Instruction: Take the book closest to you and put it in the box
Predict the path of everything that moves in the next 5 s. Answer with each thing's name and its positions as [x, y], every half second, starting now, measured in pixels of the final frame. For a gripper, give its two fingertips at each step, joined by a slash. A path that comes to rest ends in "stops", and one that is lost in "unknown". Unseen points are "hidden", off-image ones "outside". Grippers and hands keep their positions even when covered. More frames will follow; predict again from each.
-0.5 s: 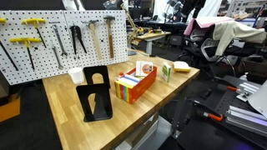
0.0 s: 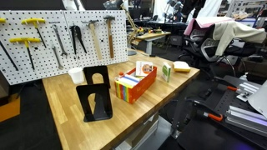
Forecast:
gripper: [194, 17]/[184, 22] [194, 17]/[184, 22] [185, 24]/[175, 29] [175, 37]/[164, 41] [175, 37]/[163, 41] [175, 43]/[163, 47] [173, 56]/[161, 59] [172, 64]/[160, 67] [173, 66]/[162, 69] [171, 69]/[166, 71] [168, 67]/[166, 68]

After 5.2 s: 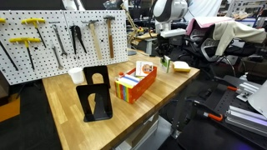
green and white book: [165, 63] [159, 41] [150, 41] [141, 43] [141, 50] [142, 58] [143, 64] [140, 66] [144, 70] stops
gripper: [166, 62]/[164, 62] [159, 39]/[158, 39] [146, 32]/[145, 33] [140, 40]/[140, 41] [143, 55]/[143, 56] [144, 62]/[144, 63] [143, 61]/[143, 62] [138, 63]/[139, 64] [147, 64]/[148, 67] [150, 61]/[152, 65] [150, 61]/[152, 65]

